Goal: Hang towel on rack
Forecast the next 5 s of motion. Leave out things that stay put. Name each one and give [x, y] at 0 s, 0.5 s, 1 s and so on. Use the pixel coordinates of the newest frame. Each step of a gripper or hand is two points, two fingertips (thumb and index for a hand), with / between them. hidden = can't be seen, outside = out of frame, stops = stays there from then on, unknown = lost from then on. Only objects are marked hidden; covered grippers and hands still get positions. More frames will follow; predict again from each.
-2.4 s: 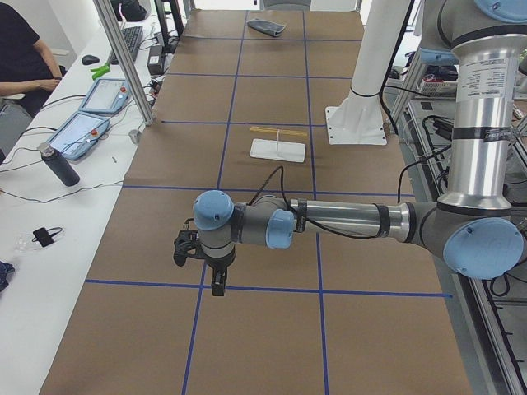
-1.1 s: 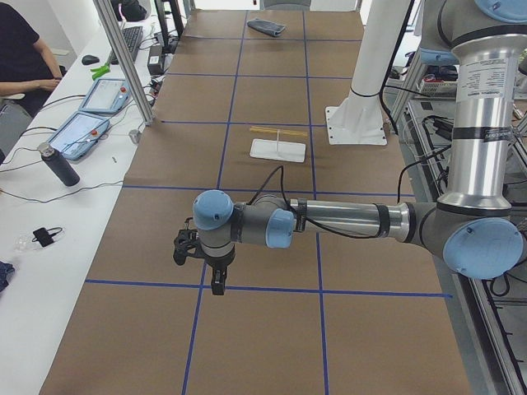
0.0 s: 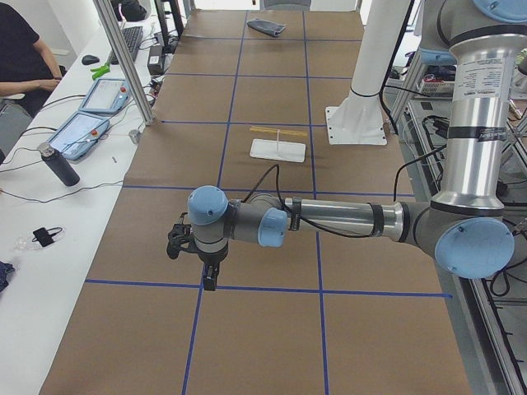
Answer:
robot's left gripper: [213, 285]/[218, 257] [212, 285]/[218, 257] [212, 285]/[218, 256] [212, 285]/[218, 256] [213, 283]/[218, 254] [213, 282]/[218, 253] [212, 281]/[218, 252] [212, 282]/[217, 253] [212, 281]/[217, 252] [212, 279]/[217, 250] [210, 273]/[216, 245]
robot's right gripper: [254, 6]/outside [256, 9]/[256, 3] [260, 16]/[260, 10] [265, 28]/[265, 22] [266, 34]/[266, 27] [270, 36]/[270, 29] [274, 36]/[274, 29] [273, 37]/[272, 30] [273, 38]/[272, 30] [271, 35]/[271, 34] [266, 26]/[266, 26]

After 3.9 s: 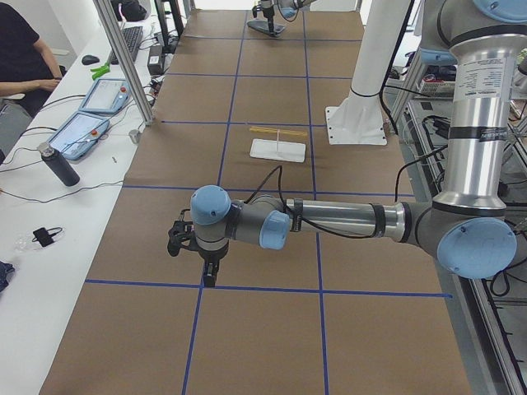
grey and blue towel: [266, 27] [265, 27] [265, 28] [258, 31] [246, 36] [235, 42] [244, 46] [256, 50] [269, 54] stops
robot's left gripper: [212, 281]/[217, 252] [211, 280]/[217, 251] [211, 274]/[216, 246] [189, 234]/[192, 207] [184, 173]/[182, 149] [195, 127]/[189, 106] [213, 99]/[203, 80] [228, 82]/[218, 63] [238, 80]/[229, 63] [248, 74]/[239, 57] [256, 71]/[248, 56]
robot's right gripper: [273, 38]/[272, 30] [271, 36]/[271, 34] [266, 27]/[266, 27] [255, 20]/[255, 20] [233, 13]/[233, 13] [229, 24]/[229, 24] [252, 35]/[252, 35] [269, 42]/[269, 42] [272, 45]/[271, 45] [268, 46]/[267, 45] [267, 46]/[266, 45]

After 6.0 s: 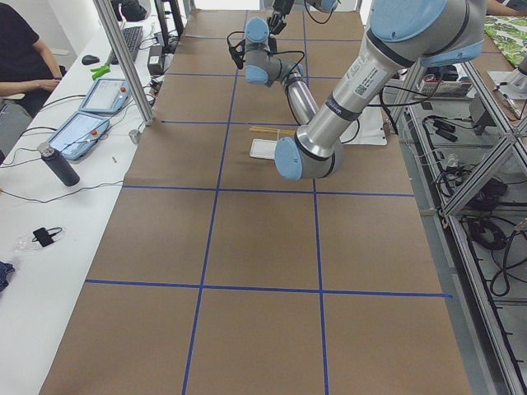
grey and blue towel: [268, 57] [262, 75] [262, 89] [263, 102] [264, 113] hidden hidden hidden hidden hidden [255, 137]
robot's left gripper: [254, 61]/[254, 61] [257, 57]/[257, 56] [262, 63]/[262, 63] [262, 82]/[262, 81] [262, 97]/[262, 96] [253, 119]/[253, 119] [245, 132]/[245, 132] [245, 145]/[245, 144] [246, 148]/[243, 142] [237, 156]/[230, 136] [218, 199]/[216, 175]
robot's right gripper: [267, 44]/[267, 44] [269, 42]/[264, 39] [262, 29]/[256, 20] [261, 21]/[255, 11] [260, 19]/[254, 10] [259, 17]/[254, 10] [258, 17]/[253, 10] [258, 16]/[253, 10] [257, 16]/[252, 9] [258, 12]/[254, 6] [263, 8]/outside

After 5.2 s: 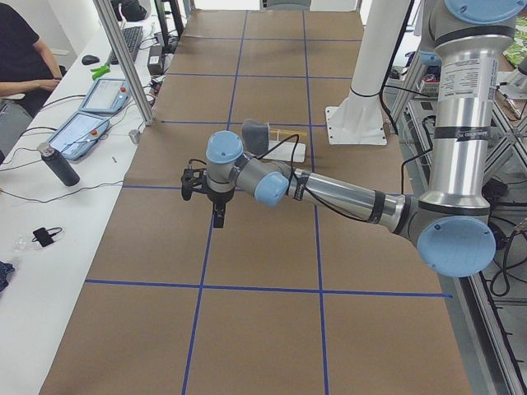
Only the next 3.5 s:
human hand on the right: [56, 79]/[60, 82] [56, 79]/[60, 82] [56, 79]/[60, 82] [56, 78]/[61, 81] [58, 74]/[64, 77] [71, 64]/[77, 64] [84, 53]/[90, 52] [91, 47]/[97, 45]
robot's left gripper: [217, 222]/[218, 197] [223, 269]/[230, 241] [225, 278]/[232, 250] [231, 291]/[236, 262] [236, 288]/[239, 259] [239, 283]/[241, 254] stops

